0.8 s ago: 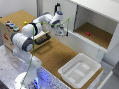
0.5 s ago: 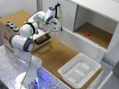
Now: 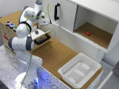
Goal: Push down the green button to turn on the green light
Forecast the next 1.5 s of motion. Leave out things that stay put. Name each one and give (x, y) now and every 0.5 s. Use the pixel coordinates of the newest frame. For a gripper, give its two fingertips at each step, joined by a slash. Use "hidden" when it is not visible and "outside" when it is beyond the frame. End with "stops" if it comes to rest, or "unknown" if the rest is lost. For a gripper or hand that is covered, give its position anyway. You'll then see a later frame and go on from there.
gripper: (40, 24)/(33, 25) (27, 21)/(21, 23) (18, 21)/(13, 24) (17, 21)/(12, 24)

